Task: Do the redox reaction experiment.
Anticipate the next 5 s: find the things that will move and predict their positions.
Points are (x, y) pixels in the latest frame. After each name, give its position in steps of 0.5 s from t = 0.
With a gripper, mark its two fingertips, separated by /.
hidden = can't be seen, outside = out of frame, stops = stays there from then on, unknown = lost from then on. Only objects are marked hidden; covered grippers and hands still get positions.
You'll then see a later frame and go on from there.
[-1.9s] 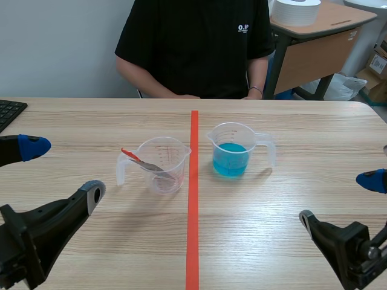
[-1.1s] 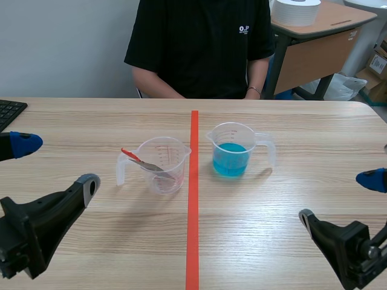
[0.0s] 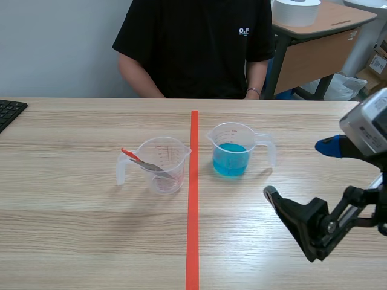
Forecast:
metal plate with red clip: (152, 167) (152, 167) (152, 167) (152, 167) (152, 167) (152, 167) (157, 160) (161, 149) (165, 123) (189, 84) (233, 59)
robot's right gripper: (269, 188)/(316, 147) (198, 174)/(239, 117) (150, 189)/(183, 129) (118, 178)/(149, 118) (118, 166)/(147, 113) (122, 157)/(146, 112) (135, 135)/(140, 127) (154, 121)/(155, 119) (147, 81)/(148, 80) (178, 15)/(179, 14) outside

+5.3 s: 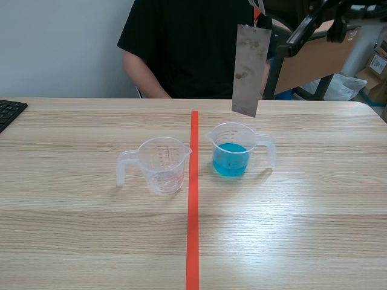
metal plate with red clip: (251, 58) (256, 59) (254, 63) (246, 69) (239, 75) (235, 77) stops
robot's left gripper: outside outside outside outside outside outside (70, 145)/(70, 145) (157, 114)/(157, 114) (181, 118)/(181, 118) (199, 120)/(199, 120) (206, 116)/(206, 116)
robot's right gripper: outside (261, 1)/outside (249, 12)/(250, 11) (237, 21)/(238, 20) stops

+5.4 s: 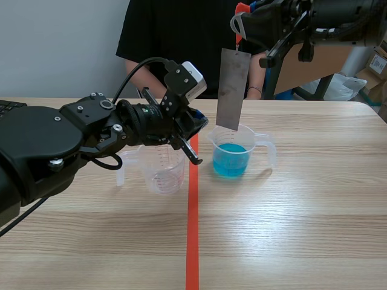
metal plate with red clip: (233, 77) (234, 77) (234, 78) (234, 78) (237, 83) (239, 88) (240, 94) (238, 111) (236, 127) (236, 127) (237, 122)
robot's left gripper: (204, 119)/(204, 119) (204, 119)/(204, 119) (204, 118)/(204, 118) (146, 114)/(146, 114) (2, 175)/(2, 175) outside outside outside stops
robot's right gripper: (236, 19)/(237, 18) (236, 19)/(237, 18) (236, 20)/(237, 19) (236, 20)/(237, 19) (236, 20)/(237, 19) (236, 21)/(237, 20) (246, 45)/(247, 44) (236, 85)/(237, 84) (239, 90)/(240, 89) stops

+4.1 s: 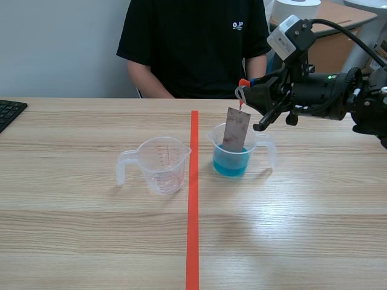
metal plate with red clip: (236, 127) (236, 127) (237, 121) (237, 109) (238, 97) (241, 82) (248, 70) (253, 66) stops
robot's left gripper: outside outside outside outside outside outside outside outside (18, 182)/(18, 182) (113, 134)/(113, 134) (178, 119)/(178, 119)
robot's right gripper: (239, 90)/(240, 89) (239, 90)/(240, 90) (239, 90)/(240, 90) (239, 88)/(240, 87) (243, 49)/(244, 48) (245, 26)/(246, 25) (249, 15)/(250, 14) (262, 1)/outside stops

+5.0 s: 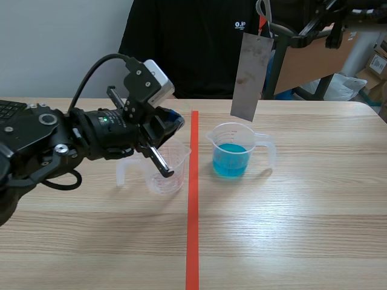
metal plate with red clip: (253, 65) (253, 65) (253, 65) (253, 65) (253, 65) (253, 65) (254, 65) (254, 65) (254, 66) (251, 73) (245, 86)
robot's left gripper: (179, 120)/(179, 120) (197, 110)/(197, 110) (211, 110)/(211, 110) (217, 111)/(217, 111) (218, 110)/(218, 110) (218, 110)/(218, 110) (216, 111)/(216, 111) (148, 124)/(148, 124) (17, 232)/(17, 232) outside outside
robot's right gripper: (262, 0)/outside (262, 1)/outside (262, 0)/outside (262, 1)/outside (262, 1)/outside (262, 1)/outside (262, 1)/outside (262, 0)/outside (262, 1)/outside (261, 11)/(262, 10) (251, 31)/(252, 31)

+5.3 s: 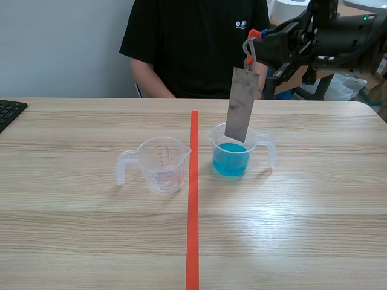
metal plate with red clip: (243, 94) (239, 115) (230, 127) (230, 127) (230, 127) (230, 127) (233, 126) (237, 116) (239, 97) (241, 78) (242, 69)
robot's right gripper: (248, 43)/(249, 42) (242, 69)/(243, 68) (229, 91)/(230, 90) (228, 91)/(229, 91) (228, 91)/(229, 91) (228, 91)/(229, 91) (229, 91)/(230, 90) (237, 67)/(238, 66) (245, 32)/(246, 31) (248, 5)/(249, 4) (248, 6)/(249, 5)

